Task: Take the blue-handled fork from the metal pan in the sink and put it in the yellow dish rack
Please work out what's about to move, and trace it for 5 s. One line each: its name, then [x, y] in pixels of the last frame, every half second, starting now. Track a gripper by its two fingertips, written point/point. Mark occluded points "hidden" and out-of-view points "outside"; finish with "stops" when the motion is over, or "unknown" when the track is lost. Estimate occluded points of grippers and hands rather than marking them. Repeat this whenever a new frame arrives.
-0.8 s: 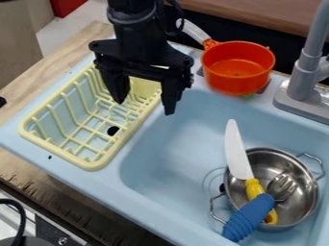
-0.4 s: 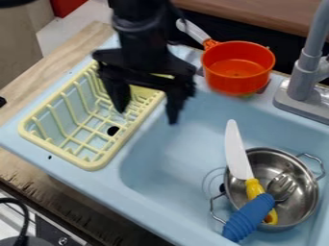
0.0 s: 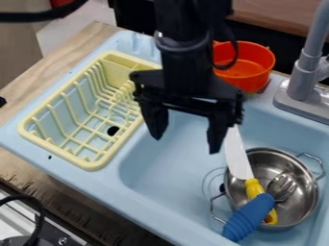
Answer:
blue-handled fork: [258, 209] [258, 209] [258, 209] [258, 209] [253, 207] [250, 204] [236, 188] [192, 155] [139, 126] [105, 113] [101, 104]
yellow-handled toy knife: [248, 173] [248, 173] [248, 173] [248, 173] [247, 172] [245, 171] [242, 169] stops
black robot gripper: [157, 139]/[214, 153] [209, 198]/[268, 223] [221, 219]/[277, 243] [223, 227]/[270, 244] [225, 225]/[259, 241] [229, 223]/[250, 234] [218, 209]/[235, 216] [177, 173]/[193, 179] [126, 143]/[142, 147] [93, 130]/[108, 134] [91, 122]/[105, 125]

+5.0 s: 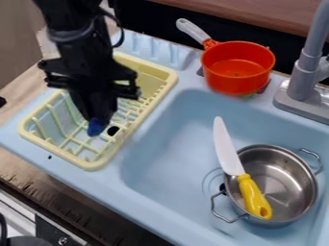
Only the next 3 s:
blue-handled fork: [101, 104] [105, 107] [112, 110] [115, 113] stops
black robot gripper: [91, 122]/[105, 125] [98, 125]/[113, 125] [108, 126]/[125, 125] [104, 130]/[144, 126] [104, 124]/[155, 121] [134, 124]/[187, 136] [167, 124]/[217, 141]

